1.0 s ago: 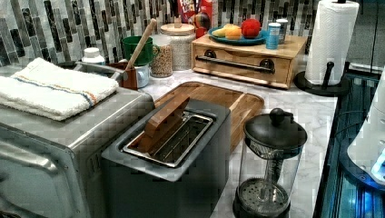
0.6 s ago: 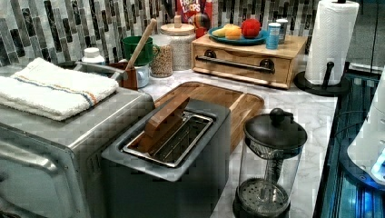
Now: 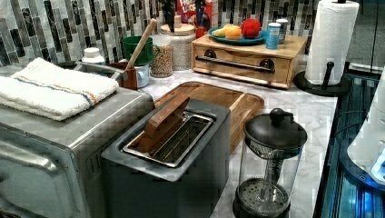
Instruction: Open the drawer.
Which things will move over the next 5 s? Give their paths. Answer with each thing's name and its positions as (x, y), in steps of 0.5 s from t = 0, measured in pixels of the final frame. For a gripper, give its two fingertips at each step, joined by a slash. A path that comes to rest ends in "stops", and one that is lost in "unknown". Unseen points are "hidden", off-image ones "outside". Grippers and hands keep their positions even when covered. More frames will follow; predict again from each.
black robot gripper: (172, 32)/(199, 25) (204, 42)/(220, 33) (223, 35)/(237, 26) (224, 29)/(239, 22) (211, 28)/(226, 21) (207, 50)/(221, 41) (218, 69)/(230, 58) (223, 77)/(235, 64) (221, 81)/(235, 68) (218, 79)/(234, 68) (211, 81)/(229, 71)

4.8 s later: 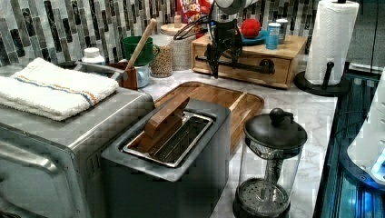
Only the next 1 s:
wooden drawer with black handle: (247, 58) (239, 66) (231, 73)
black robot gripper: (216, 78)/(234, 68) (204, 86)/(222, 77) (191, 94)/(209, 85)

